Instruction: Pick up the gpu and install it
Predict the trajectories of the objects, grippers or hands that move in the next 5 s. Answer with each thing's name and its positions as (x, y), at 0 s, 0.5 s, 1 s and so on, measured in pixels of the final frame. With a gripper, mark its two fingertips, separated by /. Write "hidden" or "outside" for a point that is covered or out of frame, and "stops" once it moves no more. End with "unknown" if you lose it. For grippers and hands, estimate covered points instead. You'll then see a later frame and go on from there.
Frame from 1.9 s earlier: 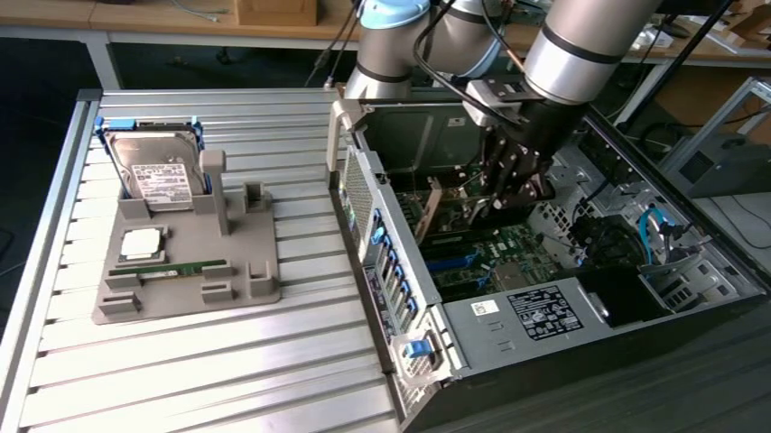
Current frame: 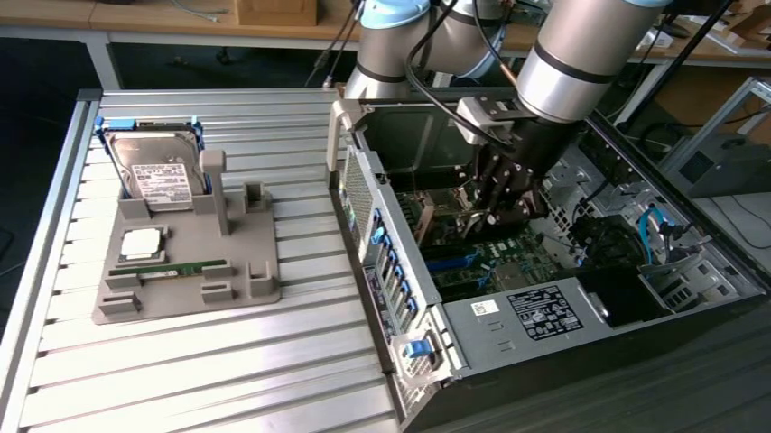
graphics card: (469, 225) (468, 228) (467, 231) (466, 234) (464, 237) (461, 239) (459, 242) (456, 244) (453, 246) stops
gripper: (491, 201)/(496, 210) (489, 205)/(494, 215) (487, 208)/(493, 217) (484, 210)/(490, 219) (482, 213)/(487, 223) (478, 217)/(483, 226) (475, 219)/(481, 228) (472, 220)/(478, 229) (470, 220)/(475, 230) (469, 221)/(474, 230) (466, 225)/(471, 234)

